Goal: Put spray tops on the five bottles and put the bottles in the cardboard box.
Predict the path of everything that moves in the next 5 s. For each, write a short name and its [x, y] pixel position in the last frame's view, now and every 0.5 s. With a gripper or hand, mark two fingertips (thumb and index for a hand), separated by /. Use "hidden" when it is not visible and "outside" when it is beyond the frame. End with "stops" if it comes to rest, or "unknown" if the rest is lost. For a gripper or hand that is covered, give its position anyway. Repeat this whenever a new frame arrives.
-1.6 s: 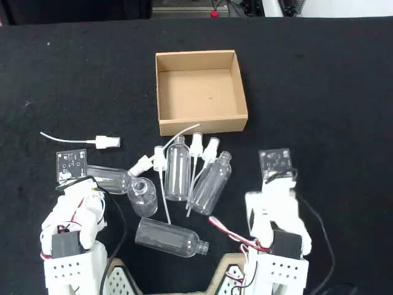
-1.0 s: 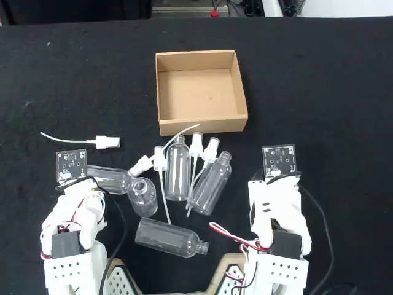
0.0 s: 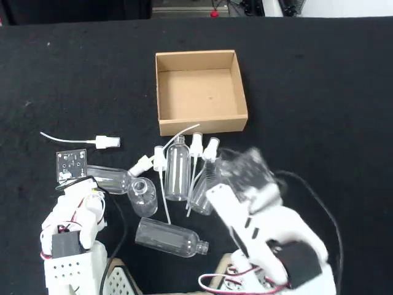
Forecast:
right gripper: [206, 160]/[220, 149] [177, 181]/[195, 158] [148, 202]/[170, 166] [128, 213]/[154, 170] [123, 208]/[151, 167] [122, 207]/[150, 166] [122, 207]/[148, 169] [121, 207]/[148, 169] [123, 208]/[148, 172] [123, 208]/[148, 171] [123, 206]/[148, 177]

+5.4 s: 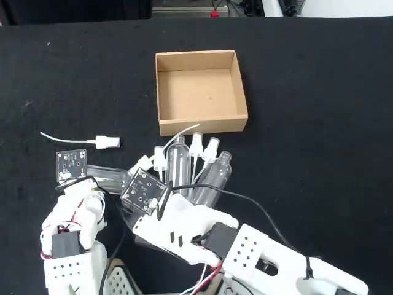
left gripper: [80, 187]/[86, 187] [80, 187]/[86, 187] [80, 187]/[86, 187] [80, 187]/[86, 187] [80, 187]/[86, 187] [82, 187]/[88, 187] [65, 167]/[73, 167] [56, 145]/[66, 150] [74, 138]/[82, 153] [91, 131]/[98, 156] [101, 130]/[106, 157]
right gripper: [123, 205]/[149, 185] [124, 205]/[149, 186] [124, 205]/[149, 187] [178, 187]/[206, 174] [233, 168]/[262, 160] [255, 162]/[286, 156] stops

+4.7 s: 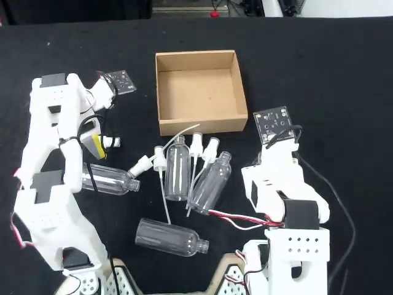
clear plastic bottle: hidden hidden hidden hidden hidden [270, 157] [248, 147] [211, 139] [195, 140] stops
white spray top with tube: [97, 141] [97, 141] [97, 141] [95, 134] [88, 117] [64, 87] [70, 78] [103, 74] [128, 73] [168, 87] [198, 103]
left gripper: [98, 128]/[104, 157] [102, 131]/[108, 156] [106, 134]/[111, 156] [102, 128]/[107, 148] [92, 111]/[95, 126] [61, 85]/[73, 94] [64, 79]/[82, 86] [95, 74]/[118, 77] [119, 69]/[146, 70] [159, 79]/[185, 85] [190, 92]/[215, 103]
right gripper: [255, 160]/[286, 155] [255, 160]/[286, 155] [255, 160]/[286, 155] [255, 160]/[286, 155] [255, 160]/[286, 155] [254, 156]/[287, 150] [231, 148]/[264, 135] [194, 141]/[225, 123] [178, 142]/[207, 125] stops

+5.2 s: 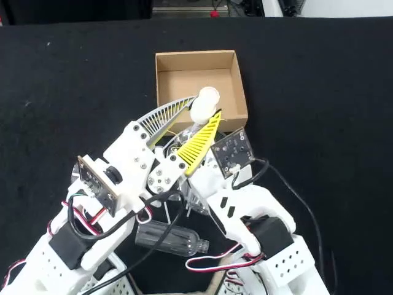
white spray top with tube: [203, 108] [204, 111] [193, 103] [176, 87] [178, 87] [180, 93] [180, 93] [185, 99] [190, 108] [192, 118] [195, 126]
left gripper: [196, 96]/[220, 109] [196, 102]/[221, 114] [184, 94]/[209, 104] [164, 80]/[193, 86] [166, 81]/[196, 86] [170, 87]/[197, 92] [170, 88]/[196, 93] [176, 94]/[201, 99] [181, 100]/[206, 107] [184, 107]/[208, 115] [187, 112]/[211, 120]

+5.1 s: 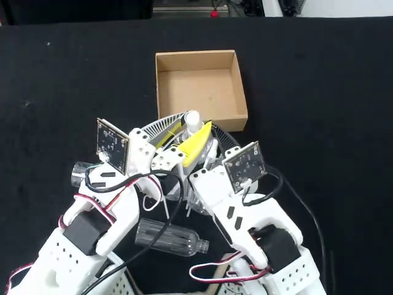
clear plastic bottle: [198, 144] [198, 144] [198, 144] [196, 142] [190, 137] [190, 135] [211, 117] [217, 94] [207, 74] [209, 67] [230, 69]
white spray top with tube: [195, 126] [196, 127] [196, 127] [200, 131] [202, 140] [198, 144] [216, 114] [218, 81] [206, 55] [214, 43] [234, 46]
left gripper: [187, 112]/[211, 120] [178, 109]/[203, 118] [158, 96]/[184, 101] [172, 103]/[197, 110] [167, 110]/[191, 120] [129, 97]/[156, 103] [105, 121]/[130, 122] [91, 134]/[113, 131] [94, 133]/[116, 131] [106, 136]/[127, 135] [106, 136]/[128, 135]
right gripper: [181, 141]/[209, 123] [181, 141]/[209, 123] [181, 141]/[209, 123] [180, 141]/[209, 123] [178, 143]/[207, 125] [178, 141]/[205, 124] [198, 113]/[227, 102] [204, 87]/[233, 81] [195, 68]/[222, 66] [198, 58]/[225, 61] [219, 61]/[245, 64]

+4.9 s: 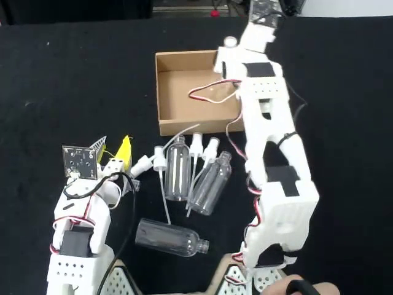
clear plastic bottle: [227, 69] [243, 68] [258, 67] [232, 61] [217, 61] [217, 61] [216, 60] [213, 58] [212, 58] [212, 60] hidden
white spray top with tube: [230, 47] [247, 44] [264, 42] [233, 33] [216, 36] [216, 36] [214, 34] [210, 30] [209, 30] [212, 33] [220, 34]
open cardboard box: [201, 93] [215, 92] [229, 91] [235, 90] stops
right gripper: [216, 61]/[242, 65] [232, 61]/[258, 64] [248, 60]/[274, 64] [220, 55]/[246, 56] [204, 53]/[232, 54] [204, 53]/[232, 54] [204, 52]/[231, 53] [199, 48]/[226, 49] [197, 48]/[226, 49] [196, 55]/[232, 54] [198, 64]/[235, 61]
human hand: [279, 294]/[262, 293] [287, 294]/[270, 293] [295, 294]/[277, 292] [233, 294]/[217, 281] [194, 293]/[179, 267] [220, 289]/[207, 262] [199, 288]/[180, 269] [191, 287]/[170, 276] [193, 294]/[172, 293] [194, 294]/[169, 292] [195, 294]/[167, 284]

